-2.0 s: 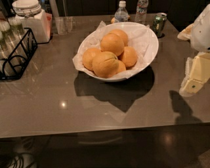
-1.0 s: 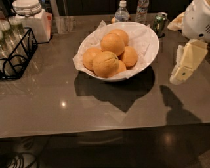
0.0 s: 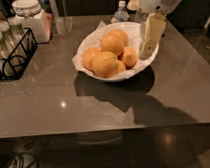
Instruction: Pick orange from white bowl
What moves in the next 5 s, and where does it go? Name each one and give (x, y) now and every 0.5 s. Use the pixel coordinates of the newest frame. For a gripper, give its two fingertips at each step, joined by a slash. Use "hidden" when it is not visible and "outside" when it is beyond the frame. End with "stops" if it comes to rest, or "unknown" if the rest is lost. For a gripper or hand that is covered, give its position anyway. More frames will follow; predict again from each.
robot gripper: (128, 7)/(142, 58) (127, 2)/(142, 48) (121, 0)/(138, 44) (114, 0)/(134, 44) (106, 0)/(129, 44) (102, 4)/(125, 46) (98, 8)/(122, 48) (95, 15)/(119, 52) (94, 22)/(118, 56) (97, 29)/(120, 60) (96, 32)/(118, 60)

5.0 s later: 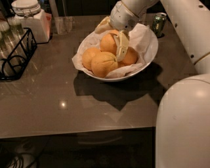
orange: (112, 45) (111, 45) (111, 45) (110, 44) (109, 41) (109, 39) (110, 39) (107, 34) (109, 16) (110, 12) (115, 28)
robot gripper: (96, 32)/(118, 60) (98, 40)/(113, 58) (98, 41)/(110, 55) (98, 40)/(109, 55) (97, 34)/(106, 52) (97, 31)/(104, 51) (99, 31)/(104, 53) (96, 26)/(103, 47) (95, 8)/(104, 30) (97, 2)/(104, 26) (102, 16)/(108, 43)

